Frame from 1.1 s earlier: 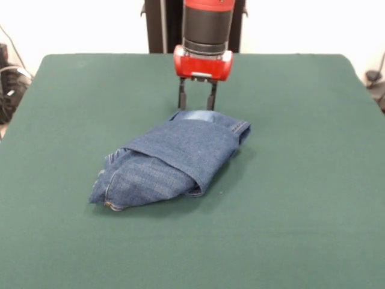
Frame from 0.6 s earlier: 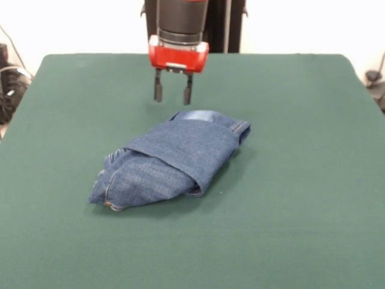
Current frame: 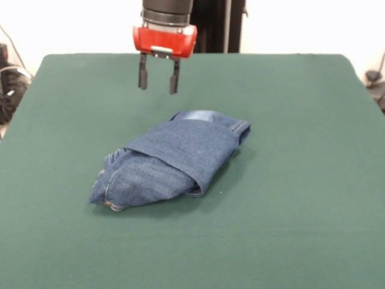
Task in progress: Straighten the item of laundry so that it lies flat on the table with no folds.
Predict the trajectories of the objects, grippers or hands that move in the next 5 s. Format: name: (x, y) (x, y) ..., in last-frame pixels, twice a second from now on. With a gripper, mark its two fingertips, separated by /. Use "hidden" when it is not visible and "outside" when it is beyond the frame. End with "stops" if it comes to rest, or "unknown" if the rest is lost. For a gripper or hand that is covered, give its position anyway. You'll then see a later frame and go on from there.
robot gripper: (143, 89)/(173, 93) (127, 92)/(160, 97) (109, 99)/(144, 105) (95, 122)/(130, 128) (99, 139)/(132, 146) (107, 157)/(138, 162) (108, 166)/(139, 169) (112, 169)/(142, 173) (119, 173)/(147, 180) (122, 172)/(145, 180) (128, 171)/(143, 178)

